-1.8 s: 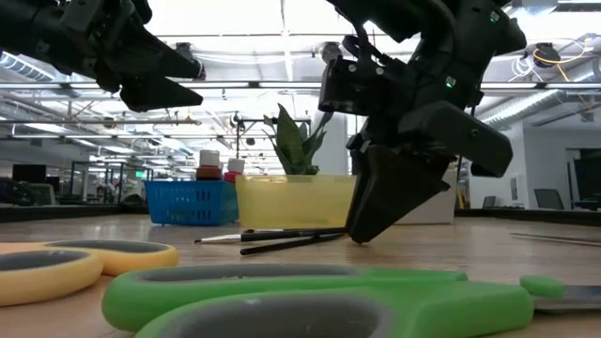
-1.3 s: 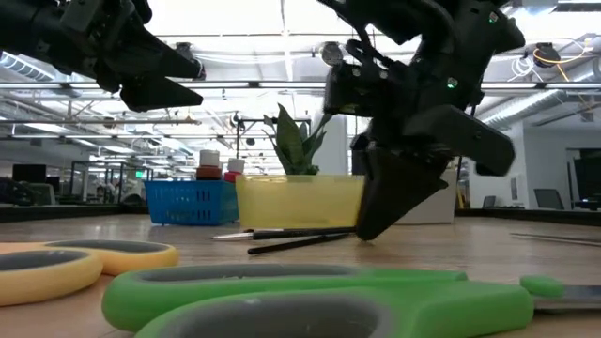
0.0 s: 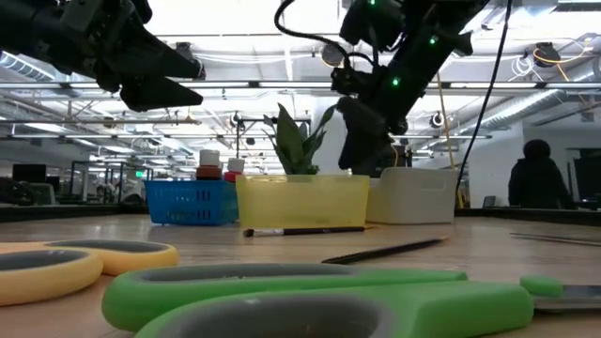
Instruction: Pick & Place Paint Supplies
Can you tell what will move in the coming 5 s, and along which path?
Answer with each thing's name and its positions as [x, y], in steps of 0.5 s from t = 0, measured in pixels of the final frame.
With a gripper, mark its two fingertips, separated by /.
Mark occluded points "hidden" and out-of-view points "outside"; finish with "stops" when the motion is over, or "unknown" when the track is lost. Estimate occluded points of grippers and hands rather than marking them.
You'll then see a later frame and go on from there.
black paintbrush with copper ferrule: [387, 251] [416, 253] [448, 256] [471, 259] [440, 251] [387, 219] [345, 171] [302, 122] [304, 140] hidden hidden
robot's right gripper: [351, 164]/[356, 163] [371, 95]/[366, 106] [506, 178]/[479, 181] [535, 231]/[503, 228] [547, 259]/[529, 256] [496, 243]/[496, 243] [408, 162]/[408, 162] [352, 133]/[352, 133] [353, 153]/[353, 153] [347, 147]/[350, 147] [343, 142]/[341, 144]

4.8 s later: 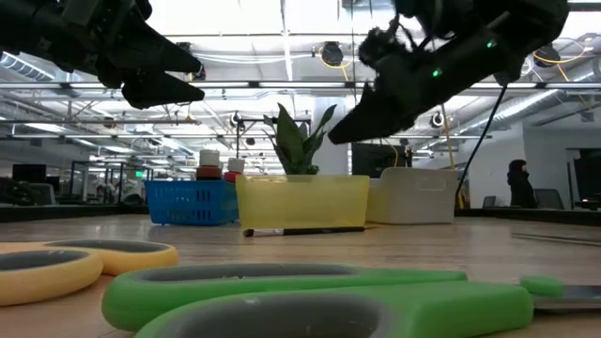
robot's right gripper: [337, 138]/[341, 140] [358, 196]/[354, 193] [369, 226]/[365, 221] [384, 238]/[380, 235] [403, 251]/[403, 251] [376, 202]/[376, 202] [350, 134]/[350, 134] [348, 150]/[348, 150] [336, 134]/[339, 136] [358, 117]/[356, 124] [380, 155]/[379, 159]

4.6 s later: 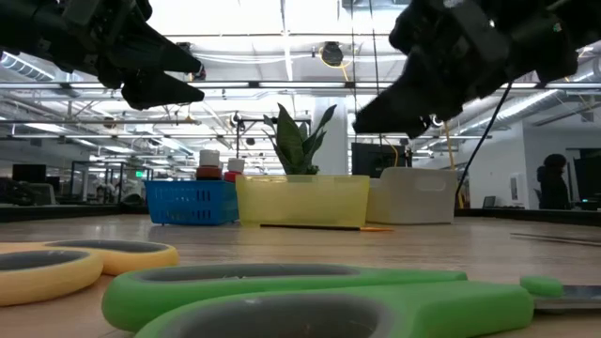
black paintbrush with orange tip: [325, 227] [325, 227] [325, 227] [328, 227] [337, 227] [339, 210] [321, 158] [316, 155] hidden hidden hidden
robot's right gripper: [359, 115]/[358, 123] [387, 169]/[386, 171] [376, 222]/[379, 217] [398, 253]/[397, 250] [421, 268]/[421, 268] [388, 199]/[388, 199] [352, 153]/[352, 153] [341, 148]/[341, 148] [321, 24]/[317, 37] outside outside

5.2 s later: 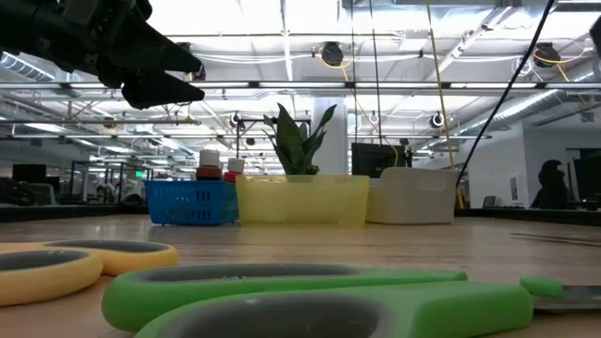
blue-handled scissors: [587, 241] [585, 241] [572, 240] [523, 131] [397, 58] [377, 120] [387, 149] hidden hidden hidden hidden
robot's left gripper: [206, 93]/[201, 64] [206, 94]/[201, 64] [206, 94]/[201, 64] [206, 94]/[201, 64] [206, 95]/[201, 63] [206, 95]/[201, 64] [206, 95]/[201, 64] [206, 95]/[201, 64] [205, 96]/[201, 65] [204, 99]/[202, 60] [164, 113]/[94, 49]
robot's right gripper: outside outside outside outside [427, 69]/[427, 73] [391, 118]/[393, 119] [422, 153]/[423, 153] [416, 160]/[419, 159] [383, 125]/[385, 132] outside outside/[409, 16]

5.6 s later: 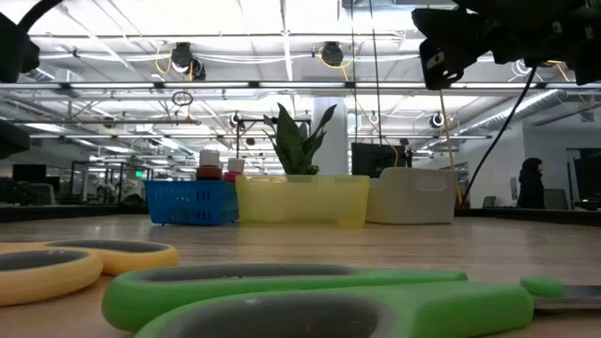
yellow-handled scissors: [42, 266] [44, 264] [72, 259] [206, 244] [291, 236] [296, 235] [295, 232] [295, 231] [297, 230] [316, 208] [345, 174]
robot's left gripper: outside outside [58, 246]/[34, 253] [226, 254]/[224, 257] [250, 239]/[250, 239] [245, 246]/[245, 246] [236, 264]/[236, 264] [235, 267]/[235, 267] [234, 268]/[234, 268] [243, 261]/[243, 261] [265, 50]/[265, 50]
robot's right gripper: outside/[409, 16] [433, 6]/[411, 29] [432, 6]/[411, 29] [433, 8]/[412, 31] [433, 8]/[412, 31] [434, 11]/[412, 33] [414, 118]/[404, 126] [382, 221]/[365, 205] [392, 229]/[380, 212] [381, 226]/[379, 223] [370, 156]/[369, 155]

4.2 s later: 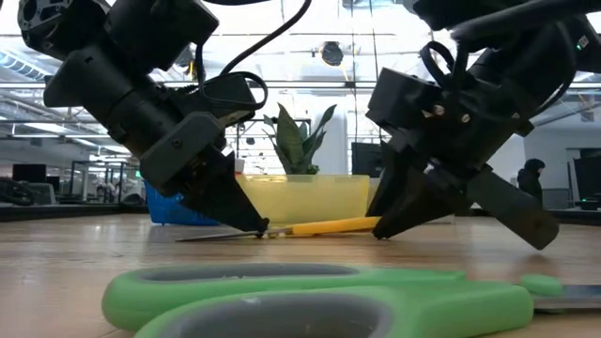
yellow-handled scissors: [299, 229] [328, 195] [357, 160] [386, 126] hidden hidden hidden hidden hidden hidden hidden
robot's left gripper: [233, 269]/[233, 269] [257, 190]/[256, 190] outside outside [273, 13]/[274, 9] [273, 13]/[274, 9] [273, 14]/[274, 10] outside [32, 12]/outside [182, 167]/[168, 166] [208, 176]/[200, 176]
robot's right gripper: [393, 230]/[388, 223] [378, 206]/[376, 204] [360, 109]/[360, 109] [402, 114]/[404, 113] [418, 160]/[419, 159] [412, 169]/[416, 165] [364, 59]/[362, 70] outside outside outside outside/[385, 9]

